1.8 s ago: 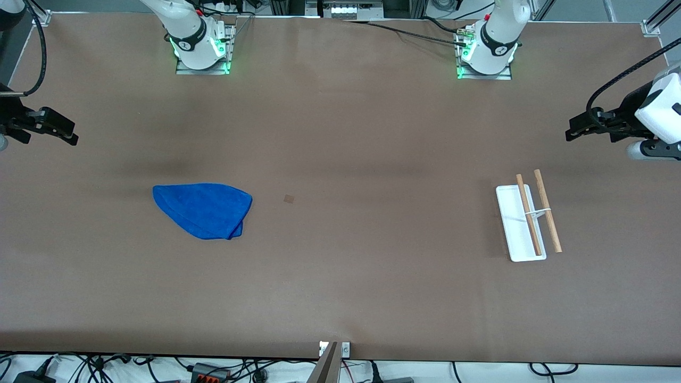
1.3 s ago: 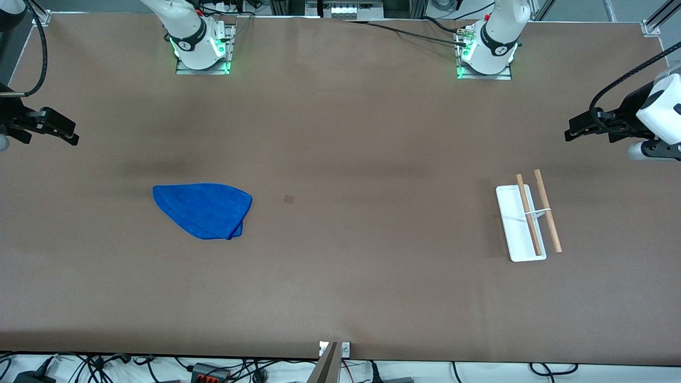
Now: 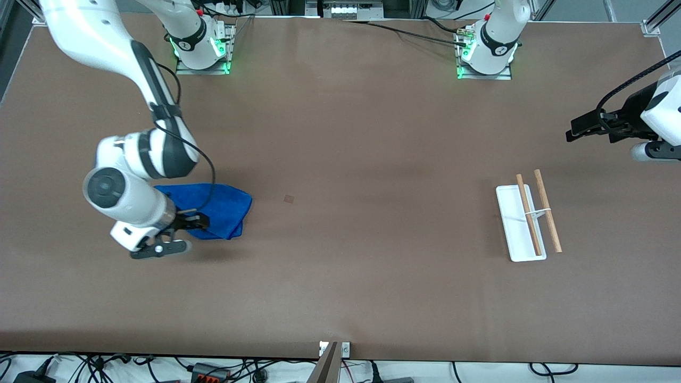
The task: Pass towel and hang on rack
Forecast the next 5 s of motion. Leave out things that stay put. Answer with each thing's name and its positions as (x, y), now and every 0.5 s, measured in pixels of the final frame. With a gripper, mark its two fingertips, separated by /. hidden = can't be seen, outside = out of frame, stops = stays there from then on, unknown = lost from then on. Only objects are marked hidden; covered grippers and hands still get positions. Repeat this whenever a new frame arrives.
blue towel: (206, 209) (206, 209) (206, 209) (206, 209) (206, 209) (233, 248) (347, 211) (376, 207) (405, 198) (410, 192) (416, 190)
robot's left gripper: (568, 138)/(608, 139) (568, 138)/(608, 139) (568, 138)/(607, 139) (568, 138)/(607, 139) (568, 138)/(607, 139) (569, 138)/(607, 139) (572, 138)/(610, 139) (580, 154)/(616, 154) (553, 162)/(586, 173) (515, 176)/(533, 205) (471, 179)/(472, 212)
robot's right gripper: (170, 233)/(201, 229) (205, 235)/(226, 233) (215, 235)/(234, 234) (218, 235)/(232, 235) (225, 236)/(225, 236) (237, 239)/(238, 239) (321, 203)/(322, 203) (392, 178)/(393, 178) (412, 175)/(413, 175) (419, 170)/(420, 170) (420, 169)/(421, 169)

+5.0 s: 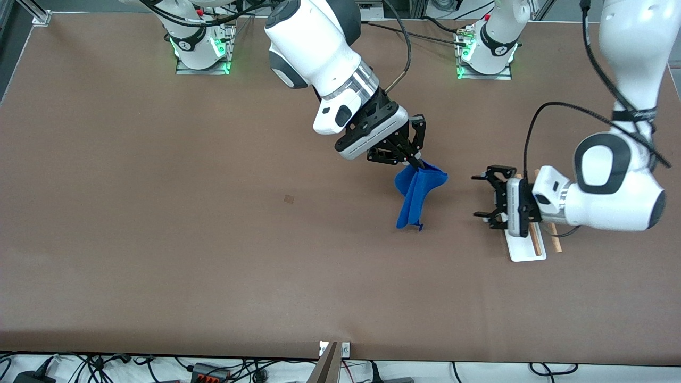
blue towel: (417, 190) (409, 191) (414, 190) (412, 192) (410, 194) (409, 197) (414, 214) (450, 220) (498, 213) (526, 208) (533, 205)
robot's left gripper: (474, 179)/(476, 212) (444, 193)/(442, 225) (424, 199)/(422, 230) (411, 198)/(409, 229) (391, 204)/(390, 226) (392, 217)/(392, 219) (413, 218)/(413, 219) (460, 210)/(460, 211) (517, 205)/(517, 206) (555, 200)/(555, 201) (571, 198)/(571, 199)
robot's right gripper: (420, 169)/(421, 169) (421, 169)/(421, 169) (421, 170)/(421, 169) (421, 170)/(422, 169) (421, 170)/(421, 170) (421, 171)/(421, 170) (408, 180)/(424, 171) (300, 206)/(339, 197) (163, 220)/(204, 219) (73, 203)/(114, 209) (13, 173)/(60, 178)

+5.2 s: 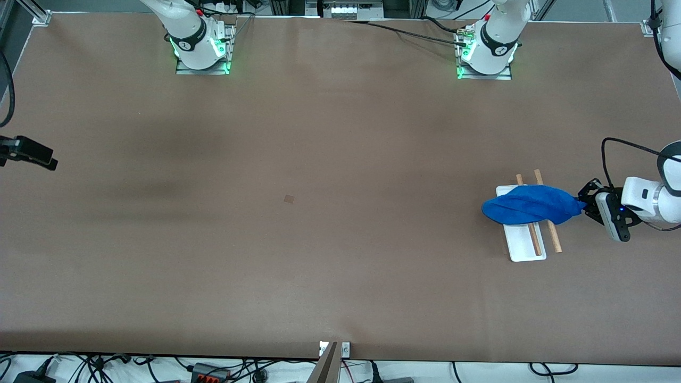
robot's left gripper: (569, 201)/(569, 202) (568, 201)/(568, 203) (568, 205)/(569, 207) (568, 198)/(576, 218) (582, 190)/(595, 216) (598, 185)/(618, 210) (616, 173)/(644, 191) (592, 161)/(629, 174) (579, 144)/(615, 156) (562, 145)/(602, 157) (553, 119)/(594, 116)
robot's right gripper: (7, 162)/(53, 166) (23, 157)/(67, 160) (33, 145)/(76, 148) stops

